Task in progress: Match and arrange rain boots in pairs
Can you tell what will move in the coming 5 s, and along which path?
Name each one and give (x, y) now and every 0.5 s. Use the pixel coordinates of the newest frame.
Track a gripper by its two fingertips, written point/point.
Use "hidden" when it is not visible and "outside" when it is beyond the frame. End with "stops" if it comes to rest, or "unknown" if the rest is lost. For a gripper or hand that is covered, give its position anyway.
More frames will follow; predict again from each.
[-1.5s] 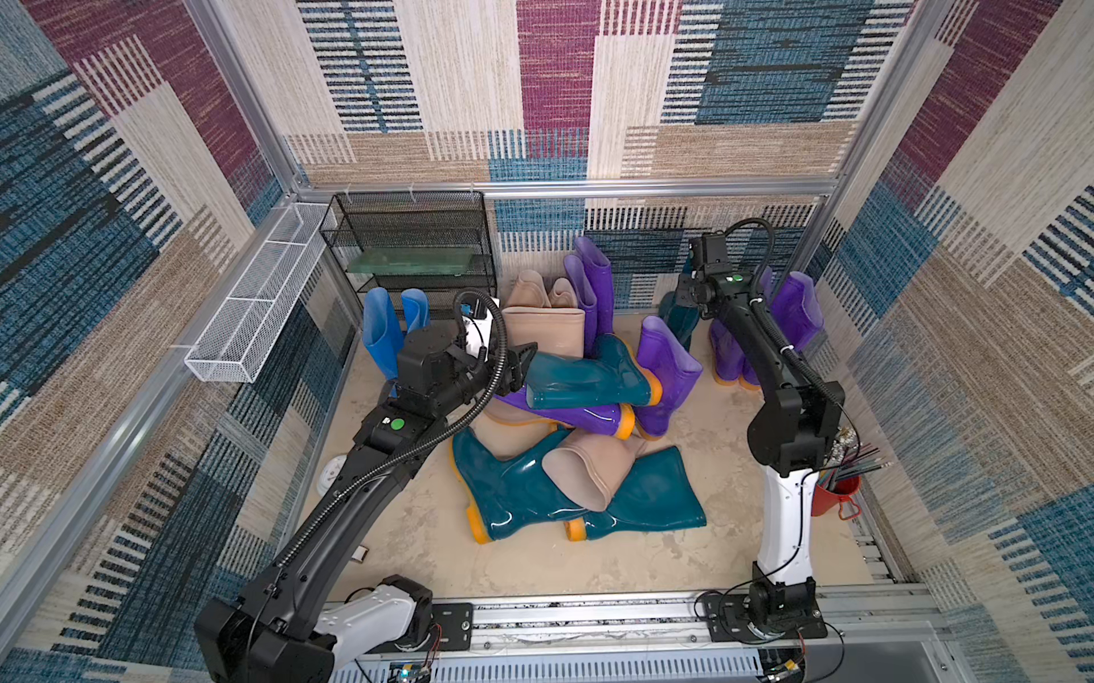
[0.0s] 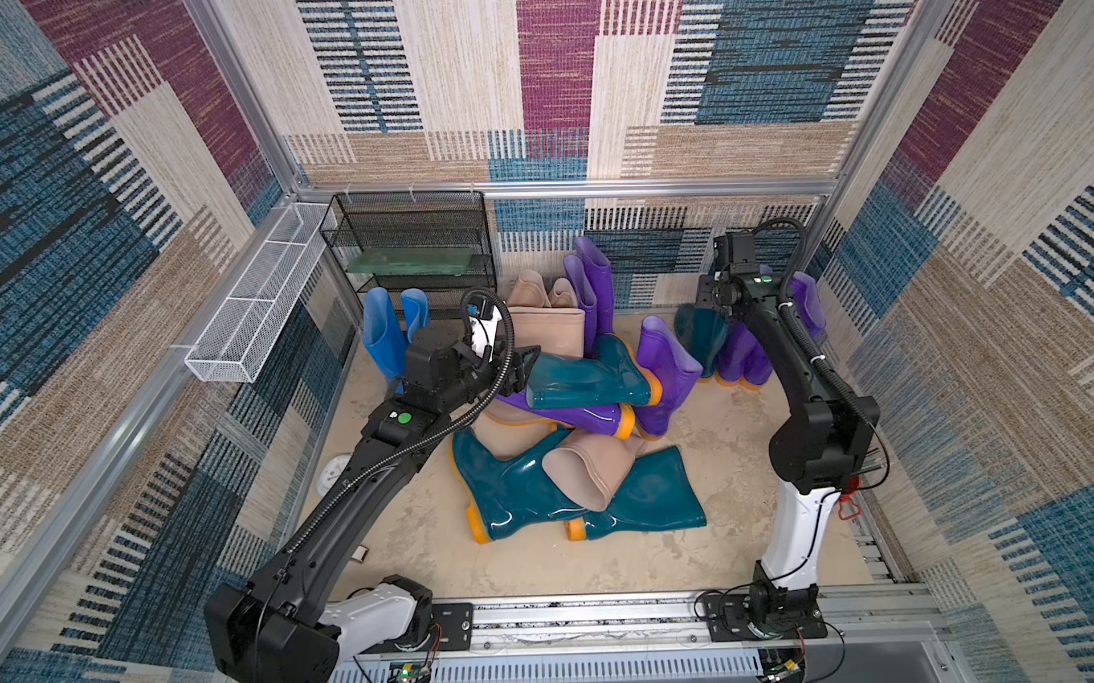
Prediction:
teal rain boot: (595, 377) (593, 377) (591, 377) (588, 377) (584, 374) (583, 371) (588, 352) (612, 328) (682, 251) (715, 227) (697, 228)
robot's left gripper: (510, 339)/(539, 349) (504, 336)/(536, 347) (534, 332)/(559, 346) (490, 387)/(523, 392) (479, 391)/(513, 394) (477, 386)/(511, 391) (471, 381)/(506, 389) (469, 375)/(504, 382) (473, 357)/(510, 365) (490, 346)/(524, 353) (500, 340)/(533, 346)
robot's right gripper: (708, 292)/(736, 294) (689, 287)/(730, 290) (655, 339)/(699, 340) (564, 416)/(598, 383) (584, 382)/(598, 371) (557, 393)/(579, 373) (585, 355)/(588, 352) (620, 312)/(625, 310) (710, 229)/(716, 229) (706, 218)/(710, 218) (711, 202)/(715, 202)

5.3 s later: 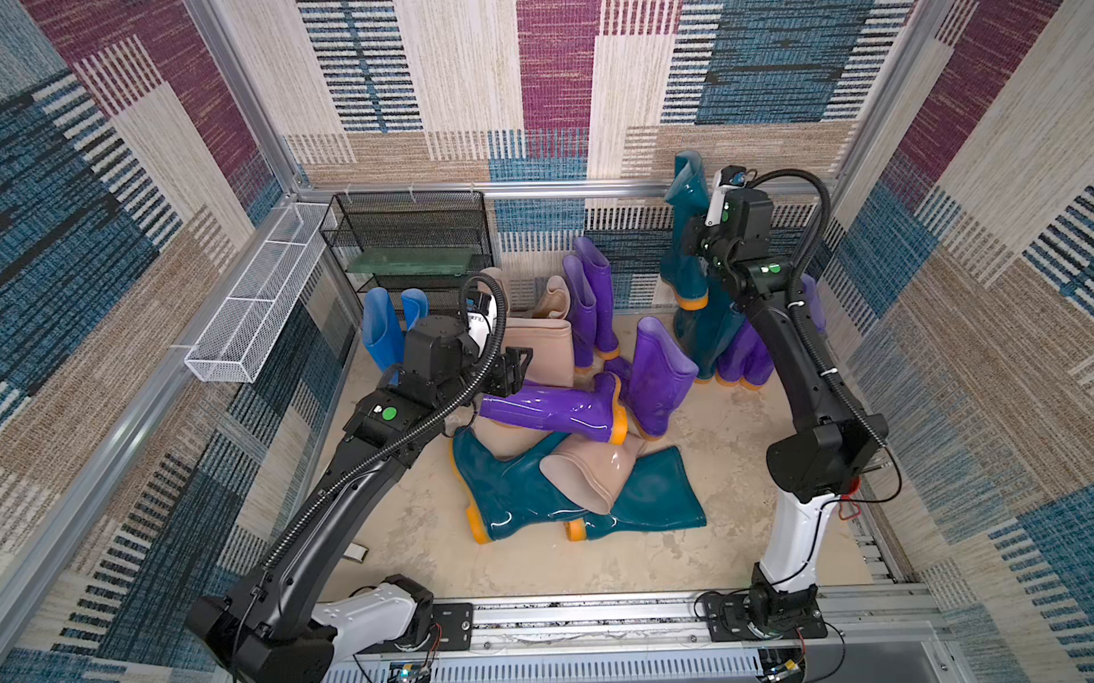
teal rain boot: (687, 237) (674, 271) (668, 291) (663, 297) (669, 308) (681, 318) (680, 320) (673, 323) (675, 324) (681, 324) (686, 322)
robot's right gripper: (692, 218)/(696, 219) (675, 254)/(678, 254) (670, 283)/(673, 284) (669, 262)/(672, 262) (677, 300)/(680, 301) (695, 320)/(698, 321) (693, 319)/(697, 320) (671, 294)/(712, 300) (659, 277)/(693, 275) (690, 278)/(693, 278) (695, 274)/(698, 274)

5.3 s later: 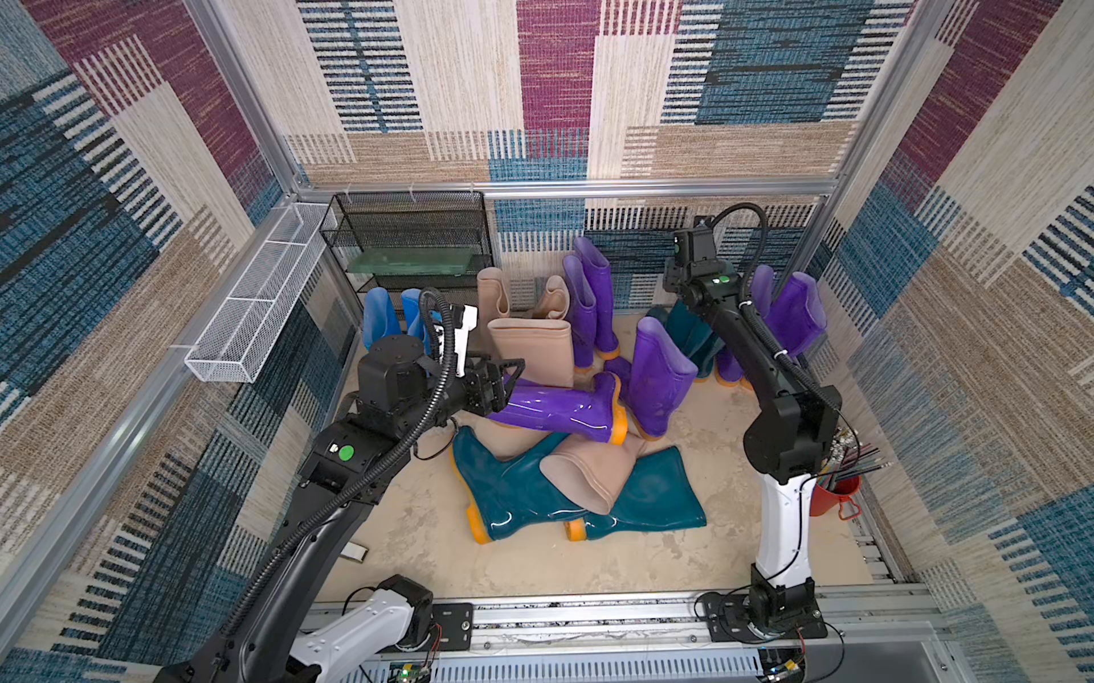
purple rain boot: (655, 377) (655, 377) (655, 377) (655, 377) (652, 377) (647, 377) (701, 386) (744, 408) (753, 414) stops
matte purple rain boot: (598, 297) (598, 297) (598, 297) (598, 297) (598, 297) (598, 297) (619, 309) stops
robot's left gripper: (490, 355)/(523, 363) (472, 380)/(506, 385) (446, 427)/(479, 420) (443, 432)/(476, 423) (463, 418)/(495, 413) (454, 419)/(487, 414) (461, 409)/(493, 406) (471, 402)/(502, 398) (474, 398)/(505, 395) (472, 405)/(505, 399) (443, 412)/(475, 398)
robot's right gripper: (677, 267)/(711, 270) (660, 295)/(709, 293) (546, 435)/(585, 395) (649, 349)/(702, 340) (654, 363)/(697, 357) (660, 363)/(662, 363) (735, 357)/(740, 358) (764, 384)/(768, 385) (757, 380)/(802, 393) (595, 415)/(640, 387) (521, 425)/(554, 390)

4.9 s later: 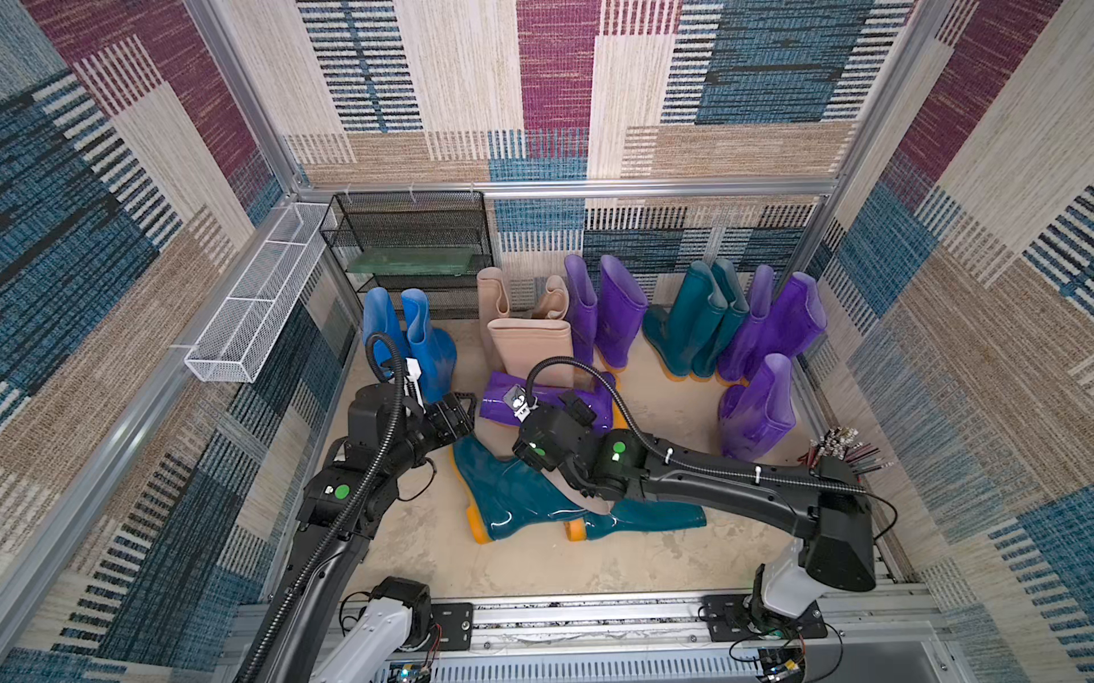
glossy purple rain boot: (557, 406) (561, 405) (579, 391) (611, 375) (672, 361) (706, 377) (708, 380) (711, 398) (720, 416) (720, 435) (721, 451)
robot's left gripper: (443, 410)/(476, 397) (441, 407)/(473, 395) (441, 401)/(473, 390) (443, 395)/(474, 385) (449, 391)/(479, 381) (458, 385)/(486, 375) (461, 379)/(487, 369) stops
robot's right gripper: (525, 432)/(559, 397) (523, 401)/(530, 392) (558, 379)/(561, 377) (616, 341)/(620, 339) (686, 329)/(690, 329) (720, 343)/(724, 344) (713, 346)/(716, 347) (724, 375)/(733, 377) (728, 380)/(770, 395) (712, 353)/(764, 363) (719, 368)/(772, 374)

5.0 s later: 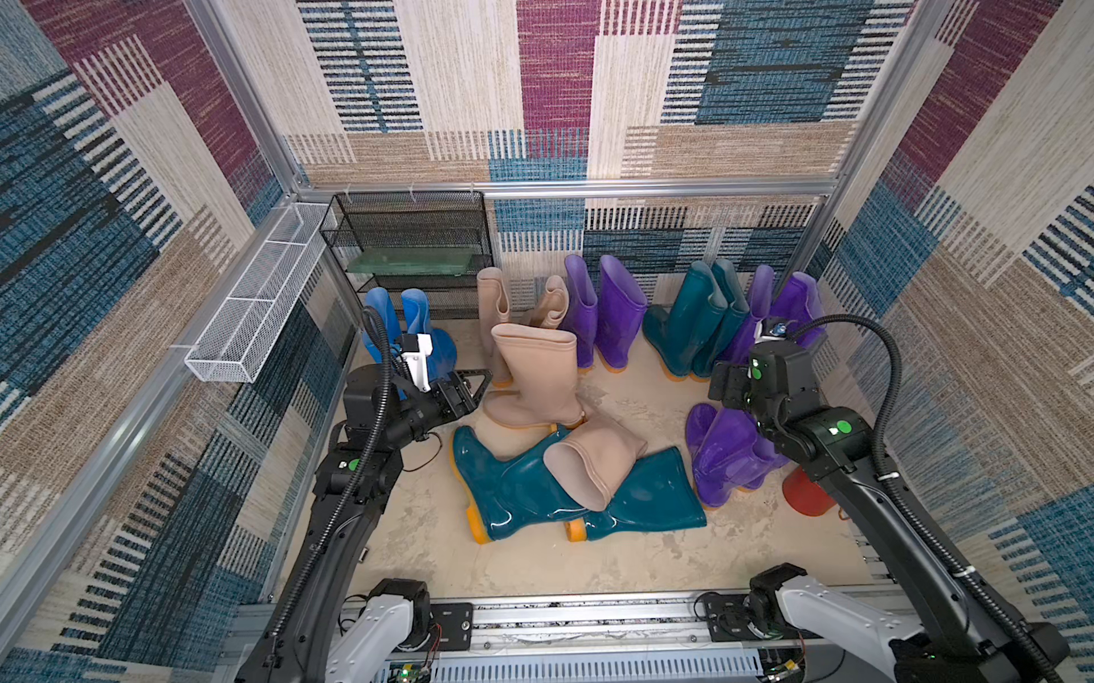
glossy purple rain boot: (721, 451) (721, 447) (713, 422) (716, 417) (717, 412) stops
robot's left gripper: (468, 382)/(490, 373) (470, 383)/(491, 373) (470, 382)/(492, 373) (470, 381)/(492, 372) (482, 354)/(502, 348) (487, 363)/(507, 360) (485, 363)/(504, 360) (484, 361)/(502, 358) (483, 363)/(501, 358) (475, 364)/(496, 362) (473, 364)/(495, 363)
robot's right gripper: (719, 368)/(772, 374) (728, 377)/(729, 377) (726, 354)/(730, 354) (701, 335)/(743, 333) (752, 333)/(813, 346) (778, 361)/(831, 380) (779, 373)/(780, 374) (767, 356)/(770, 357) (760, 325)/(802, 337) (607, 296)/(649, 289) (634, 299)/(635, 298)

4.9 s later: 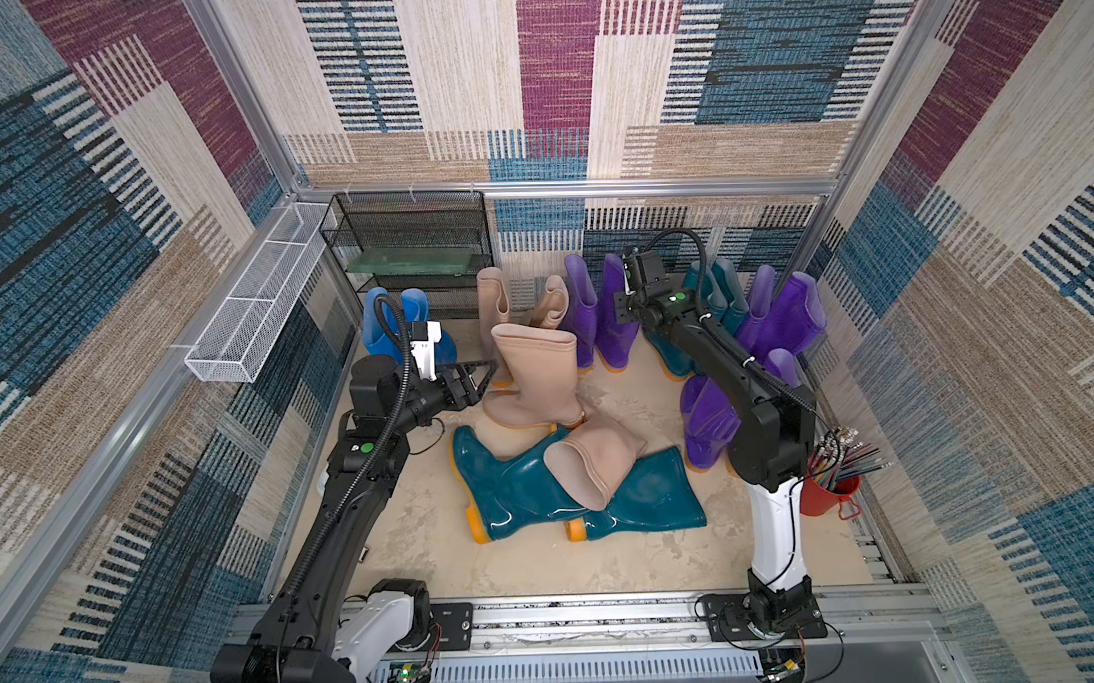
matte purple rain boot: (615, 314) (634, 325) (638, 330) (625, 324) (614, 324) stops
matte purple rain boot: (581, 311) (581, 311) (581, 311) (581, 311) (579, 311) (578, 311) (578, 311) (578, 311) (582, 286) (602, 237) (658, 207)
robot's right gripper: (624, 301)/(638, 299) (653, 304)/(656, 304) (664, 311)/(667, 312) (625, 305)/(628, 305) (609, 310)/(611, 310) (597, 279)/(630, 277) (569, 299)/(600, 294) (567, 305)/(591, 302) (587, 281)/(590, 280) (622, 222)/(626, 221) (685, 207)/(690, 206)

